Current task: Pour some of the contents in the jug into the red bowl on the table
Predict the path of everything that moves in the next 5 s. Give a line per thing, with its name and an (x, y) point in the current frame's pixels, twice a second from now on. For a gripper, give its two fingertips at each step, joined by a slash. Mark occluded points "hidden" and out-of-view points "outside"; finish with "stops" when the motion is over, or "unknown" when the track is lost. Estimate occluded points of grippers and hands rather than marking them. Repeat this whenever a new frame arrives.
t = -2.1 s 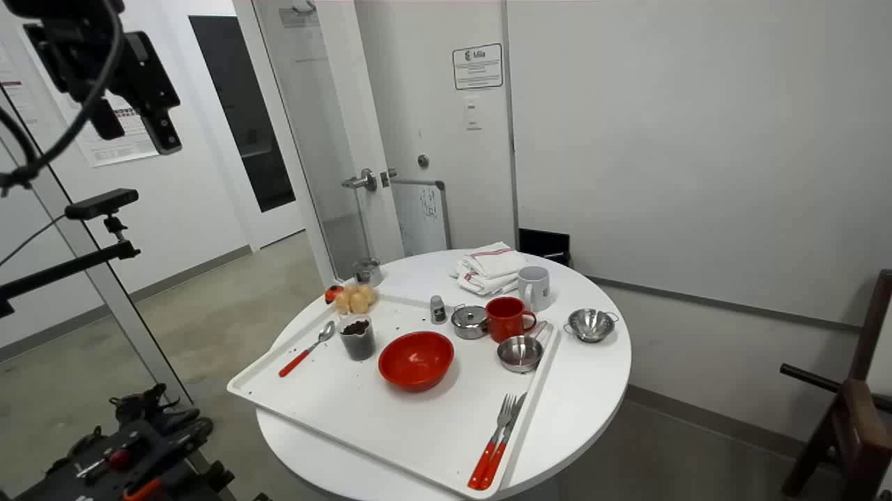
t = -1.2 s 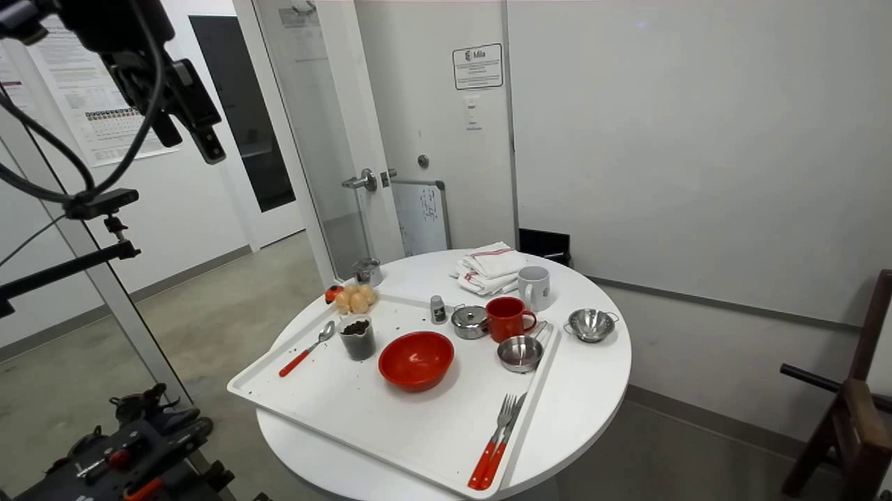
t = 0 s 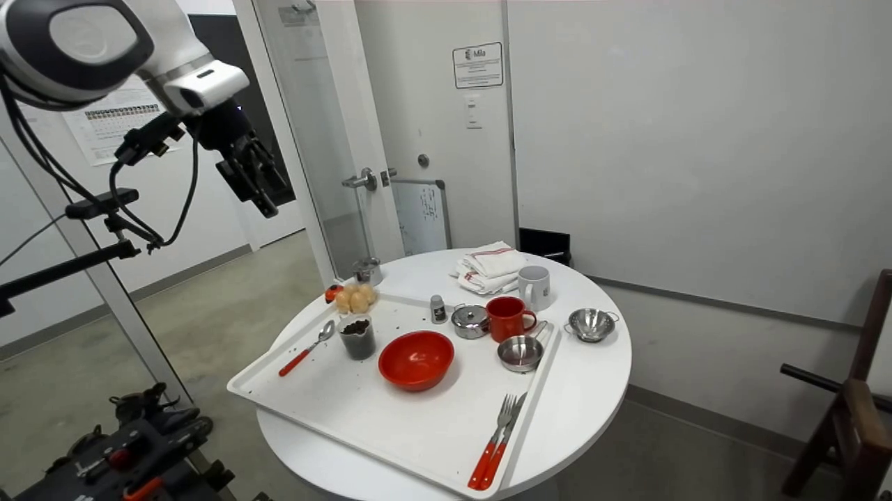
gripper: (274, 216)/(282, 192) (274, 222)/(291, 196) (263, 241)/(299, 217) (271, 259)/(315, 243) (275, 267)/(319, 261) (272, 283)/(314, 275) (279, 299)/(320, 287) (288, 307)/(329, 293) (292, 311)/(331, 297) (314, 314)/(350, 299) (314, 311)/(348, 297)

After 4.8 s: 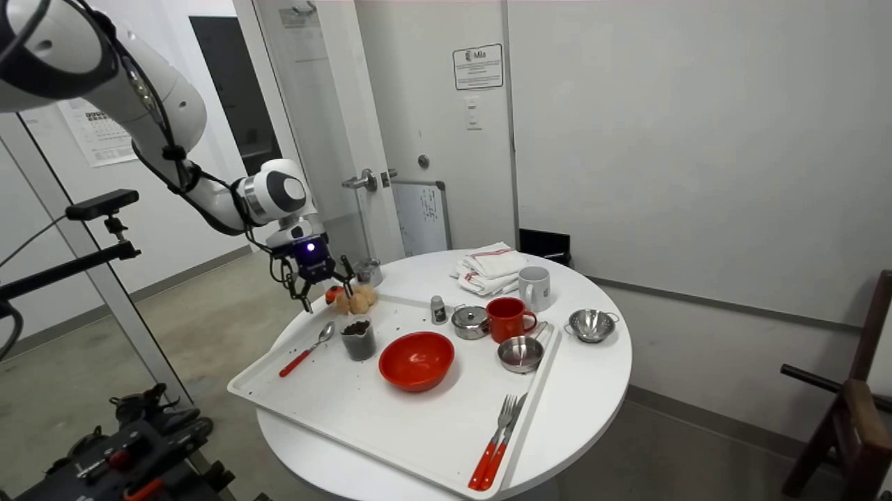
clear jug with dark beans: (357, 335) (357, 335) (357, 335) (357, 335) (357, 335) (356, 336) (350, 329) (348, 318) (360, 315) (372, 311) (369, 310)
gripper: (314, 312)/(349, 298) (319, 310)/(352, 297) (331, 312)/(364, 299) (329, 317)/(362, 307) (332, 323)/(356, 316) (340, 323)/(350, 320) (335, 317)/(345, 314) (329, 299)/(340, 296) (346, 295)/(358, 293) stops

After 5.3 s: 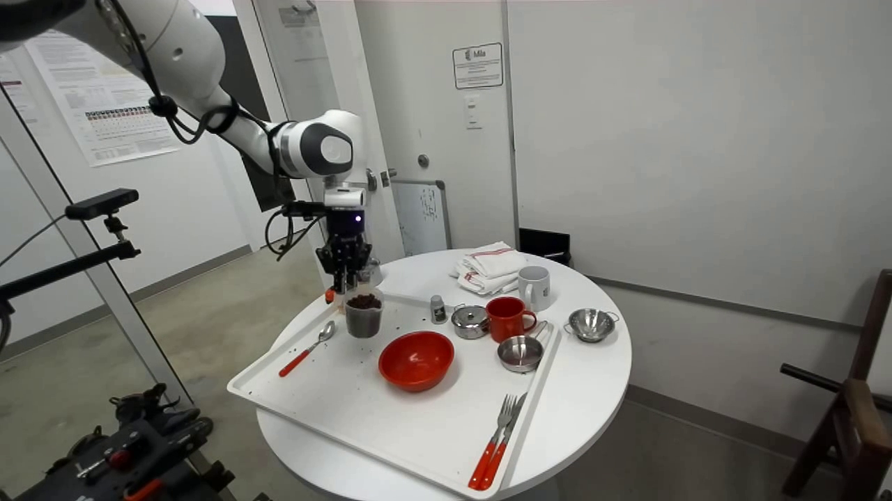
clear jug with dark beans: (362, 310) (360, 314) (365, 311) (375, 305) (379, 303) (380, 299) (374, 292) (367, 284) stops
gripper: (341, 295)/(351, 292) (339, 297)/(348, 294) (344, 294)/(353, 292) (361, 282)/(372, 281) (364, 280)/(374, 280) (368, 278)/(376, 276) (362, 269)/(370, 266) (356, 264)/(364, 261) stops

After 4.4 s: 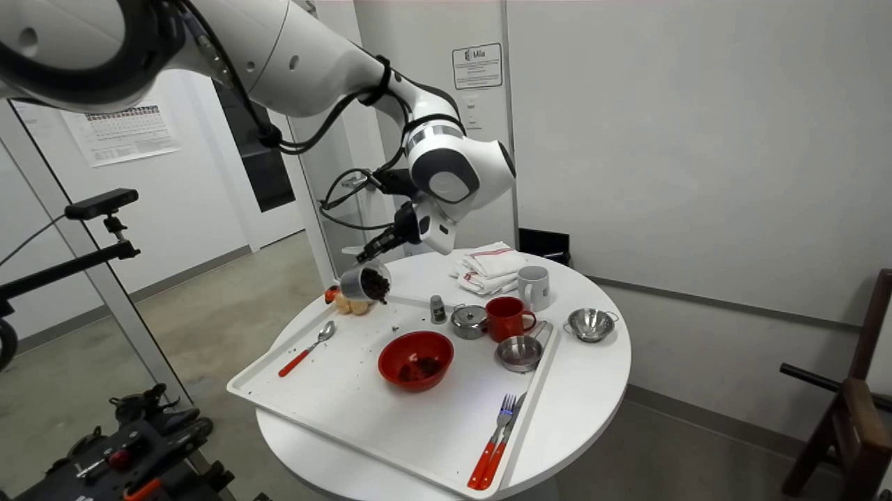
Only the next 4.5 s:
clear jug with dark beans: (367, 281) (367, 281) (367, 281) (366, 284) (365, 288) (365, 296) (370, 315) (370, 331) (363, 343) (361, 351)
gripper: (358, 263)/(365, 259) (356, 262)/(363, 259) (357, 261)/(364, 258) (374, 268)/(382, 266) (359, 266)/(368, 265) (346, 277)/(356, 275) (357, 299)/(367, 297) (356, 316)/(367, 314) (350, 323)/(360, 321) (347, 333)/(359, 331)

